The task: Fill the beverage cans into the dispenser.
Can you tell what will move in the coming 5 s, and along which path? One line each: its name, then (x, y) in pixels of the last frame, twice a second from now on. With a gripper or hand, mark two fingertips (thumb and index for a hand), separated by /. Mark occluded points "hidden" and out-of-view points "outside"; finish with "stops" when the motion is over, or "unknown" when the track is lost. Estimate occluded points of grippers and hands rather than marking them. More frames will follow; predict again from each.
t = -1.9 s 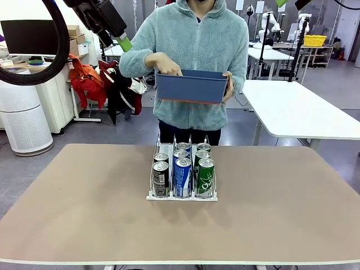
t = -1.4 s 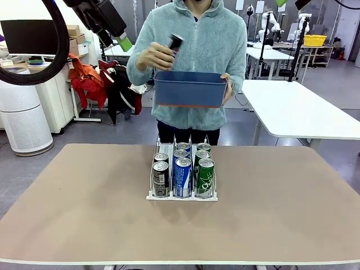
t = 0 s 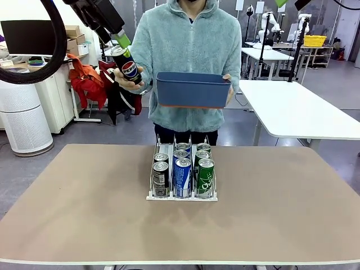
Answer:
black Pepsi can: (127, 66) (125, 67) (124, 67) (122, 68) stops
blue plastic bin: (193, 90) (195, 91) (198, 92) (198, 93) stops
hand on the right: (223, 77)/(228, 99) (226, 78)/(230, 100) (229, 80)/(233, 101) (229, 80)/(234, 102) stops
robot's left gripper: (126, 46)/(110, 41) (117, 52)/(102, 45) (122, 58)/(108, 50) (124, 59)/(111, 50) (126, 60)/(113, 51) (125, 65)/(113, 56) (125, 68)/(112, 59) (125, 69)/(114, 60) (122, 67)/(121, 66) (125, 69)/(117, 63) (124, 69)/(118, 65)

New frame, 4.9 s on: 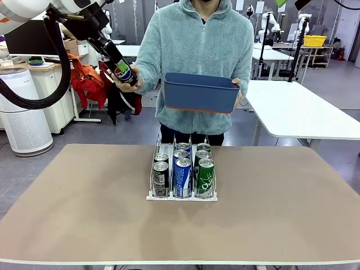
black Pepsi can: (120, 69) (120, 69) (119, 69) (119, 69) (119, 69) (120, 70) (122, 77) (126, 92) (131, 107) (133, 114) (134, 122)
blue plastic bin: (201, 93) (200, 92) (200, 92) (199, 92) (196, 90) (194, 88) (193, 87) (194, 87) stops
hand on the left: (137, 69)/(112, 75) (136, 69)/(112, 75) (136, 69)/(112, 75) (136, 69)/(112, 75) (143, 69)/(129, 82) (150, 69)/(146, 90) (156, 69)/(157, 94) (158, 70)/(158, 94) (161, 70)/(160, 94) stops
hand on the right: (232, 81)/(236, 102) (232, 81)/(236, 101) (231, 80)/(235, 101) (230, 80)/(234, 101) (227, 78)/(231, 100) (224, 76)/(229, 98) (223, 75)/(228, 97) (224, 74)/(229, 96) stops
robot's left gripper: (124, 69)/(117, 64) (124, 70)/(116, 64) (124, 70)/(116, 64) (124, 70)/(116, 64) (124, 70)/(116, 64) (124, 70)/(116, 64) (124, 70)/(116, 64) (126, 72)/(117, 67) (137, 104)/(127, 97) (139, 122)/(131, 114) (140, 123)/(132, 115)

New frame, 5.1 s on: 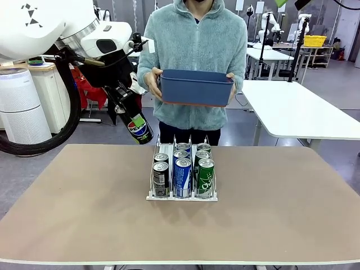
black Pepsi can: (134, 123) (140, 154) (143, 172) (145, 173) (151, 178) (154, 181) (154, 180) (154, 180) (154, 177) (156, 172) (158, 170)
black soda can: (161, 179) (161, 179) (161, 179) (161, 179) (161, 179) (161, 179) (161, 179) (161, 179) (163, 175) (164, 170) (165, 168)
black soda can: (161, 169) (161, 169) (161, 169) (161, 169) (161, 169) (161, 169) (161, 169) (161, 169) (162, 166) (163, 162) (164, 159)
robot's left gripper: (140, 123)/(132, 115) (145, 154)/(137, 144) (149, 175)/(141, 163) (147, 175)/(140, 163) (157, 185)/(150, 172) (159, 187)/(154, 173) (158, 186)/(153, 173) (158, 187)/(152, 174) (160, 182)/(155, 171) (161, 177)/(155, 166) (163, 172)/(158, 162)

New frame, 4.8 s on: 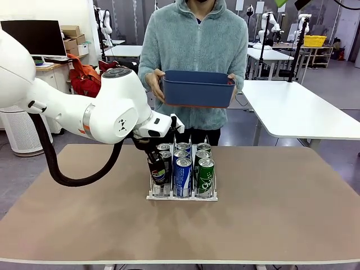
black Pepsi can: (157, 169) (159, 172) (160, 175) (162, 177) stops
robot's left gripper: (162, 174)/(157, 163) (165, 175)/(159, 166) (166, 180)/(161, 171) (167, 182)/(161, 171) (167, 171)/(157, 157) (164, 162)/(152, 148) (160, 153)/(148, 138) (149, 135)/(136, 121) (144, 131)/(133, 116) (142, 128)/(130, 113) (103, 75)/(95, 60)

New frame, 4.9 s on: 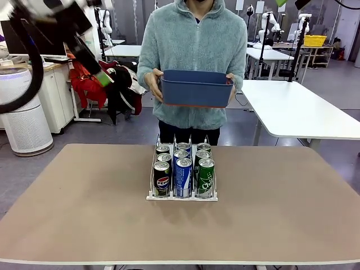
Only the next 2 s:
robot's left gripper: (108, 86)/(99, 71) (98, 40)/(93, 27) (100, 16)/(95, 2) stops

